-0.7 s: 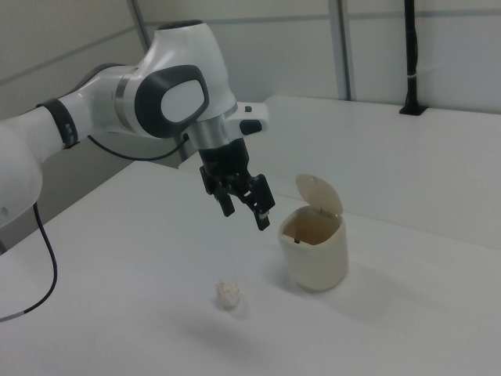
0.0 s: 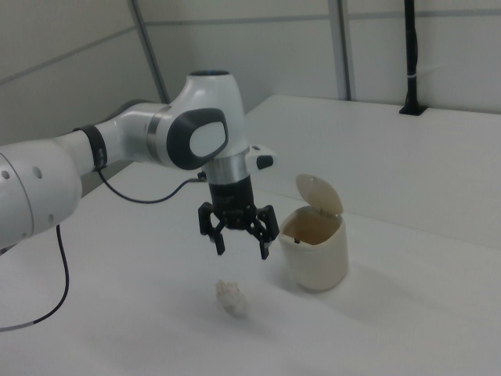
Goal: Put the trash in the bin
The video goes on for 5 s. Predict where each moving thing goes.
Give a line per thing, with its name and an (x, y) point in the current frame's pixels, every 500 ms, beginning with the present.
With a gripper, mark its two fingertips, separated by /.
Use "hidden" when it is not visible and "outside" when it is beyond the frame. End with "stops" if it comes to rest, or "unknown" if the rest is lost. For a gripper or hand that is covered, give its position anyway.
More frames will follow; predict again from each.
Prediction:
crumpled white paper ball: (228, 295) (228, 294) (228, 293) (240, 267) (263, 241) (289, 230) (306, 223) hidden hidden hidden hidden
gripper: (265, 257)/(225, 253) (243, 286)/(205, 288) (247, 300)/(216, 302) (248, 286)/(234, 287) (282, 233)/(267, 231) (306, 221)/(290, 218) (318, 221)/(290, 214) (304, 210)/(268, 199) (263, 216)/(230, 200) (248, 215)/(214, 201) (243, 220)/(209, 206)

